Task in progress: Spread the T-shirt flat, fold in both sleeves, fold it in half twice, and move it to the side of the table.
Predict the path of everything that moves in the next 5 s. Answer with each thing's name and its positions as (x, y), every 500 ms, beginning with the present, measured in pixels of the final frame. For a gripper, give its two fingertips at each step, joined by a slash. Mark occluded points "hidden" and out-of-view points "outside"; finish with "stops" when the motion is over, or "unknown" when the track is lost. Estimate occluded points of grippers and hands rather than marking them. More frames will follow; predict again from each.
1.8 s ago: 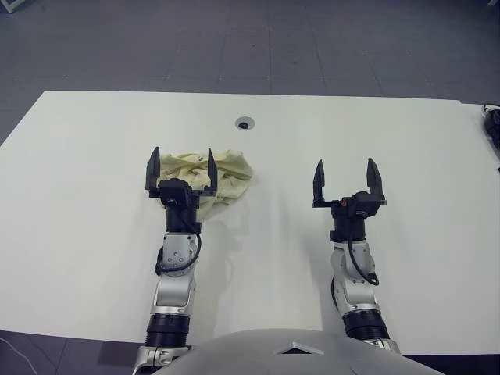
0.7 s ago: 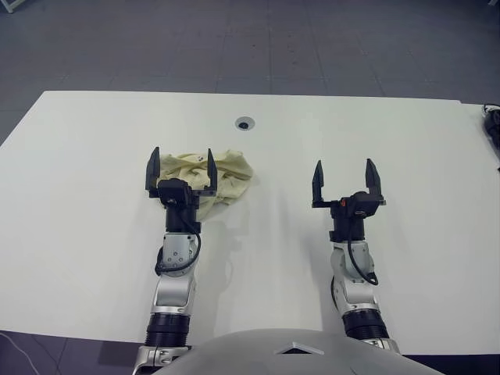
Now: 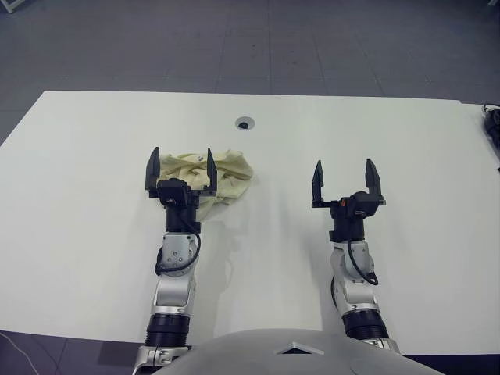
pale yellow T-shirt: (205, 180) (205, 180) (205, 180) (205, 180) (206, 180) (212, 179) (224, 185) stops
left gripper: (157, 147)/(209, 148) (149, 144)/(201, 144) (150, 144)/(201, 142) (151, 146)/(202, 144) (152, 147)/(203, 146) (154, 145)/(200, 151) (162, 142)/(187, 178) (178, 134)/(188, 172) (195, 136)/(197, 172) (201, 143)/(200, 168) (205, 153)/(203, 166)
right gripper: (320, 160)/(368, 159) (272, 180)/(310, 166) (233, 177)/(255, 147) (230, 165)/(242, 149) (229, 154)/(232, 149) (236, 150)/(238, 145) (249, 174)/(250, 168) (253, 178)/(253, 172) stops

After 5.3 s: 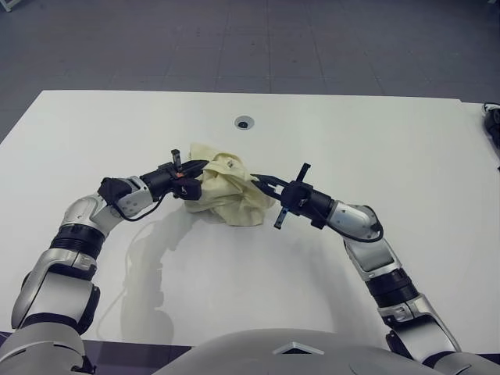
pale yellow T-shirt: (227, 187) (226, 187) (226, 187) (226, 187) (226, 187) (226, 187) (227, 186) (236, 174) (265, 128) (286, 79) (281, 120)
left gripper: (209, 161)/(205, 168) (204, 154)/(202, 171) (197, 138)/(198, 169) (193, 127)/(197, 166) (198, 129)/(201, 163) (206, 145)/(206, 162) (212, 153)/(209, 162) (207, 125)/(203, 134) (204, 61)/(200, 71) outside (239, 202)/(235, 209)
right gripper: (251, 180)/(251, 174) (251, 180)/(251, 174) (251, 180)/(251, 174) (252, 180)/(252, 174) (252, 180)/(252, 174) (252, 180)/(252, 174) (254, 179)/(254, 173) (277, 155)/(279, 149) (350, 79)/(353, 69) outside (320, 186)/(320, 179)

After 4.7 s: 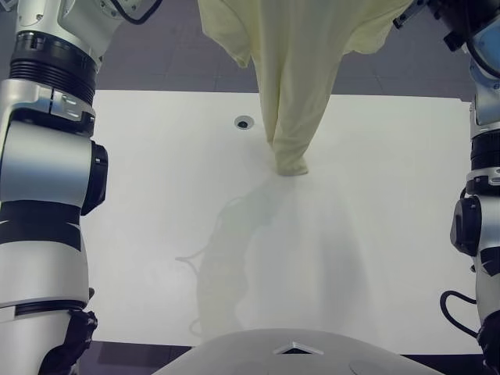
pale yellow T-shirt: (295, 51) (272, 166) (270, 199) (269, 231) (268, 258) (268, 259) (268, 259) (269, 258) (266, 266) (262, 276) (260, 275)
left gripper: outside (239, 202)/(235, 209) (232, 243)/(228, 250) (225, 284)/(221, 291) (219, 304)/(215, 315) (215, 239)/(214, 267) (208, 195)/(210, 233) (185, 189)/(191, 228) (170, 201)/(175, 241) (190, 183)/(194, 226) (223, 146)/(228, 189)
right gripper: outside (320, 186)/(320, 179) (319, 234)/(320, 229) (319, 283)/(321, 278) (320, 315)/(324, 305) (328, 279)/(334, 242) (334, 249)/(340, 205) (351, 247)/(354, 205) (354, 257)/(356, 212) (337, 238)/(346, 192) (322, 208)/(335, 167)

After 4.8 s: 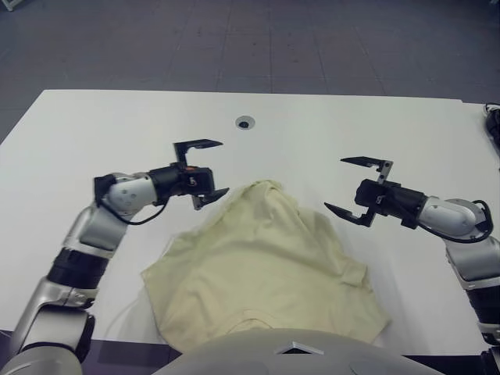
pale yellow T-shirt: (262, 276) (257, 274) (252, 272) (234, 286) (230, 288) (230, 288) (230, 288) (230, 288) (231, 287) (235, 283) (243, 274)
left gripper: (223, 144)/(230, 188) (221, 148)/(226, 190) (219, 153)/(223, 192) (224, 176)/(224, 213) (227, 183)/(225, 219) stops
right gripper: (324, 202)/(340, 160) (319, 217)/(328, 176) (314, 232)/(316, 192) (289, 270)/(287, 226) (278, 267)/(282, 221) (287, 216)/(307, 176) (290, 227)/(286, 199) (280, 232)/(271, 215) (278, 228)/(272, 218) (282, 207)/(279, 202) (287, 164)/(284, 160)

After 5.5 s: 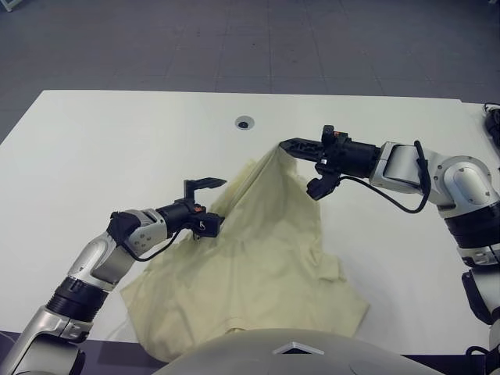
pale yellow T-shirt: (245, 268) (242, 280) (243, 279) (244, 279) (244, 279) (244, 278) (243, 276) (243, 273) stops
left gripper: (227, 181)/(225, 218) (227, 181)/(223, 218) (222, 172)/(223, 211) (218, 165)/(224, 211) (230, 165)/(238, 204) (241, 165)/(250, 191) (236, 164)/(244, 182) (230, 163)/(238, 174) (221, 165)/(229, 170) (204, 178)/(212, 183) (203, 183)/(212, 188)
right gripper: (283, 148)/(279, 144) (258, 216)/(254, 213) (280, 193)/(289, 170) (298, 177)/(321, 141) (291, 191)/(313, 159) (283, 203)/(301, 176) (287, 201)/(301, 178) (290, 198)/(300, 181) (290, 198)/(299, 183) (278, 204)/(293, 180) (264, 197)/(277, 177)

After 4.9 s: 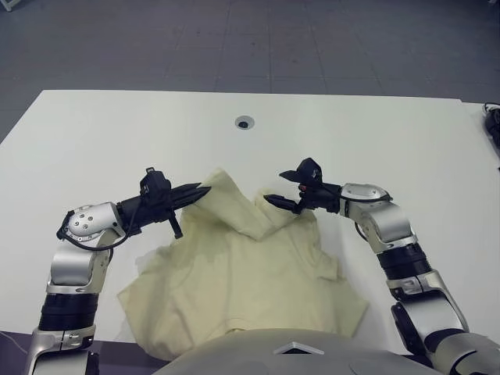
pale yellow T-shirt: (239, 273) (239, 273) (239, 268) (238, 255) (250, 238) (247, 239) (246, 240) (259, 242) (282, 245) (286, 245) (286, 245)
left gripper: (202, 183)/(212, 187) (204, 184)/(213, 188) (200, 177)/(209, 181) (180, 149)/(189, 151) (185, 135)/(195, 138) (169, 125)/(191, 131) (117, 107)/(159, 124) (99, 104)/(150, 130) (120, 114)/(169, 145) (116, 116)/(167, 148) (131, 174)/(178, 185)
right gripper: (263, 196)/(279, 174) (265, 199)/(271, 186) (274, 185)/(279, 180) (296, 159)/(302, 155) (316, 142)/(324, 139) (320, 127)/(337, 117) (307, 174)/(324, 145) (311, 217)/(323, 177) (333, 230)/(342, 190) (333, 208)/(354, 168) (356, 152)/(402, 137)

